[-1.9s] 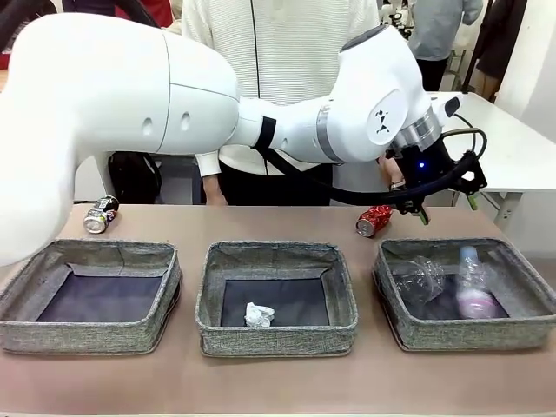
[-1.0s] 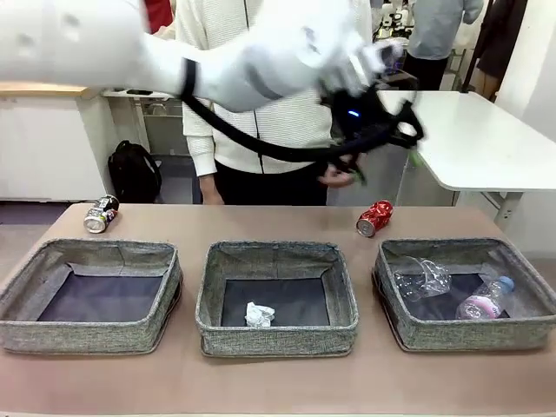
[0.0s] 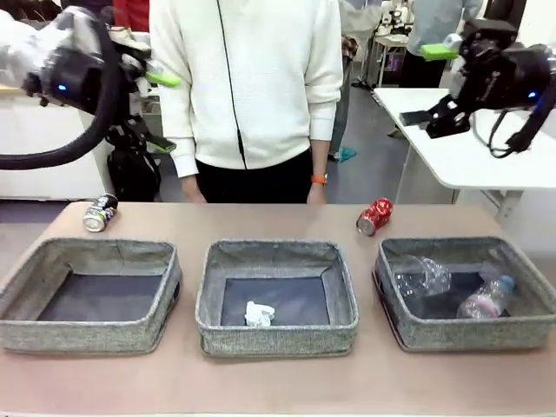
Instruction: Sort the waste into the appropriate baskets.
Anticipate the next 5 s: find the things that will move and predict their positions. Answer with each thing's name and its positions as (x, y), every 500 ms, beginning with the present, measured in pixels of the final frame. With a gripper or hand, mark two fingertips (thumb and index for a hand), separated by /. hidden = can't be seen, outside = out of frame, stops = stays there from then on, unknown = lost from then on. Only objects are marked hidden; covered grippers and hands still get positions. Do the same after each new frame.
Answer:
hand on the left: (206, 208)/(198, 220) (216, 209)/(209, 221) (227, 210)/(219, 221) (231, 210)/(223, 221) (189, 179)/(173, 187) (155, 173)/(119, 178) (156, 181)/(122, 188) stops
hand on the right: (308, 210)/(313, 222) (315, 211)/(320, 222) (322, 211)/(327, 223) stops
robot's left gripper: (187, 97)/(180, 153) (145, 63)/(164, 125) (149, 67)/(164, 128) (149, 67)/(164, 128) (149, 67)/(164, 128) (149, 67)/(164, 128) (149, 67)/(164, 128) (149, 67)/(164, 128) (130, 140)/(114, 172) (40, 169)/outside (53, 171)/(14, 184)
robot's right gripper: (405, 121)/(422, 61) (388, 128)/(396, 69) stops

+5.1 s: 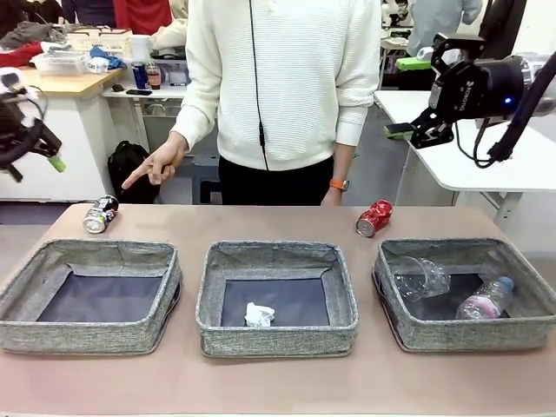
black and silver can: (101, 215) (101, 215) (101, 215) (101, 215) (101, 215) (97, 215) (95, 212) (84, 200) (56, 162) (50, 159) (55, 163)
hand on the left: (156, 181)/(122, 188) (157, 181)/(124, 188) (157, 181)/(124, 188) (157, 181)/(124, 188) (158, 181)/(125, 189) (158, 182)/(125, 190) (158, 182)/(125, 190) (164, 186)/(137, 193) (197, 205)/(186, 215) (197, 210)/(188, 221) (198, 210)/(190, 222)
hand on the right: (321, 209)/(326, 222) (320, 209)/(325, 222) (319, 209)/(324, 222) (317, 209)/(323, 222) (317, 208)/(322, 222) (317, 208)/(322, 222) (317, 208)/(322, 222) (314, 208)/(319, 221) (299, 208)/(304, 221) stops
robot's left gripper: (59, 171)/(21, 181) (90, 180)/(58, 179) (106, 196)/(75, 194) (110, 212)/(83, 209) (113, 216)/(86, 214) (99, 217)/(96, 217) (104, 216)/(92, 215) (97, 207)/(84, 206) (71, 167)/(56, 169) (68, 165)/(56, 166) (72, 169)/(61, 170)

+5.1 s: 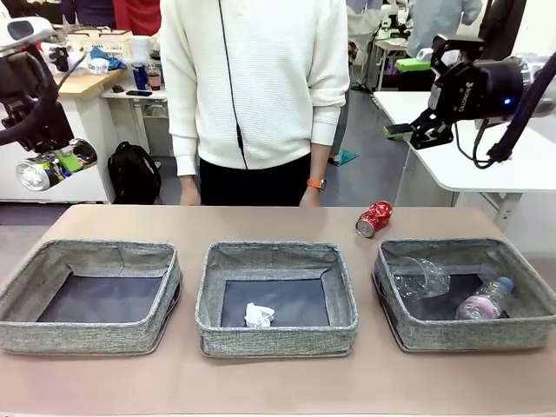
black and silver can: (56, 164) (143, 133) (230, 101) (271, 81) (272, 55) (270, 37) (267, 30) stops
hand on the left: (199, 210)/(191, 222) (211, 210)/(203, 222) (223, 210)/(215, 222) (228, 210)/(220, 222) (228, 210)/(220, 222) (229, 210)/(222, 222) (230, 210)/(222, 222) (228, 210)/(220, 222) (235, 191)/(235, 201) (218, 188)/(211, 199) (185, 200)/(158, 215)
hand on the right: (300, 209)/(305, 222) (310, 209)/(315, 222) (319, 209)/(324, 222) stops
robot's left gripper: (74, 169)/(63, 170) (218, 126)/(196, 127) (290, 102)/(267, 99) (297, 101)/(274, 99) (296, 72)/(269, 72) (286, 38)/(258, 38) stops
robot's right gripper: (387, 129)/(396, 69) (387, 128)/(396, 69) (428, 141)/(442, 82) (425, 144)/(438, 85) stops

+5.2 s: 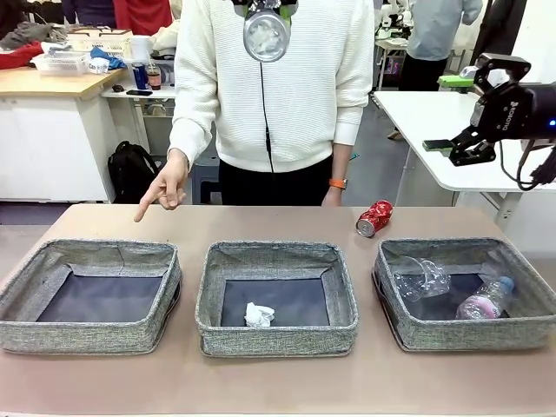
black and silver can: (267, 28) (220, 52) (130, 135) (73, 242) (84, 267) (96, 279) (110, 301) stops
hand on the left: (172, 205)/(136, 221) (172, 205)/(135, 220) (172, 205)/(135, 221) (172, 206)/(136, 222) (172, 207)/(136, 223) (171, 208)/(136, 224) (174, 206)/(142, 222) (183, 205)/(161, 220) (198, 208)/(186, 220) (204, 211)/(196, 223) (202, 214)/(195, 226)
hand on the right: (321, 209)/(327, 222) (321, 209)/(327, 222) (322, 209)/(327, 222) (322, 209)/(328, 222) (322, 209)/(327, 222) (320, 209)/(325, 222) (319, 209)/(324, 222) (314, 209)/(319, 221) (304, 209)/(310, 221) stops
robot's left gripper: (285, 38)/(257, 38) (266, 44)/(241, 43) (145, 128)/(122, 130) (86, 261)/(62, 265) (101, 261)/(79, 265) (115, 254)/(64, 264) (115, 250)/(65, 260) (120, 243)/(68, 255) (152, 190)/(111, 215) (123, 100)/(131, 155) (105, 99)/(126, 157)

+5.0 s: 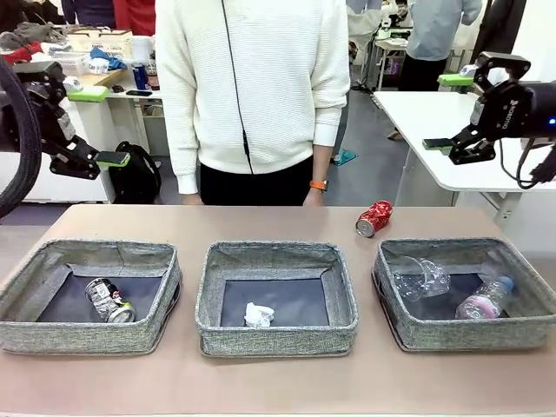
hand on the left: (202, 214)/(195, 226) (214, 213)/(206, 225) (224, 212)/(216, 225) stops
hand on the right: (303, 210)/(308, 222) (311, 207)/(319, 215) (321, 193)/(324, 198) (335, 176)/(359, 190) (337, 176)/(368, 194) stops
robot's right gripper: (425, 142)/(438, 84) (425, 142)/(438, 84) (425, 142)/(438, 84) (425, 142)/(438, 84) (425, 142)/(438, 84) (417, 170)/(402, 128) (440, 166)/(408, 145) (451, 190)/(414, 172) (431, 199)/(396, 183) (413, 207)/(382, 192) (401, 218)/(370, 204)

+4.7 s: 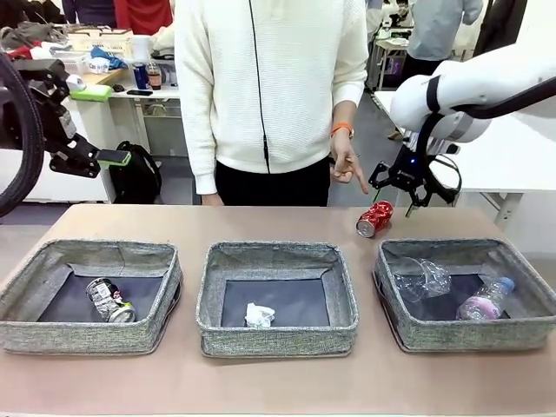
crushed red can: (374, 218) (374, 218) (374, 218) (377, 219) (381, 215) (387, 212) (414, 191) (416, 151) (416, 156) (390, 124) (332, 46)
hand on the left: (222, 213)/(215, 226) (222, 213)/(215, 226) (222, 213)/(215, 226) (222, 214)/(215, 227) (223, 214)/(215, 227) (222, 214)/(215, 227) (220, 214)/(212, 227) (204, 215)/(196, 228) (202, 215)/(195, 228) (208, 215)/(200, 228) (225, 214)/(217, 226)
hand on the right: (337, 175)/(367, 193) (337, 175)/(367, 192) (338, 176)/(367, 192) (338, 177)/(367, 191) (338, 177)/(367, 191) (337, 177)/(367, 195) (328, 191)/(335, 197) (308, 209)/(314, 222) (306, 210)/(311, 222) (311, 211)/(316, 223) (321, 211)/(326, 223)
robot's right gripper: (408, 212)/(377, 198) (398, 221)/(368, 207) (395, 223)/(365, 209) (379, 224)/(375, 223) (384, 226)/(374, 222) (385, 223)/(383, 223) (409, 203)/(408, 202) (404, 169)/(402, 169) (396, 172)/(395, 172) (379, 150)/(377, 150) (316, 81)/(314, 81)

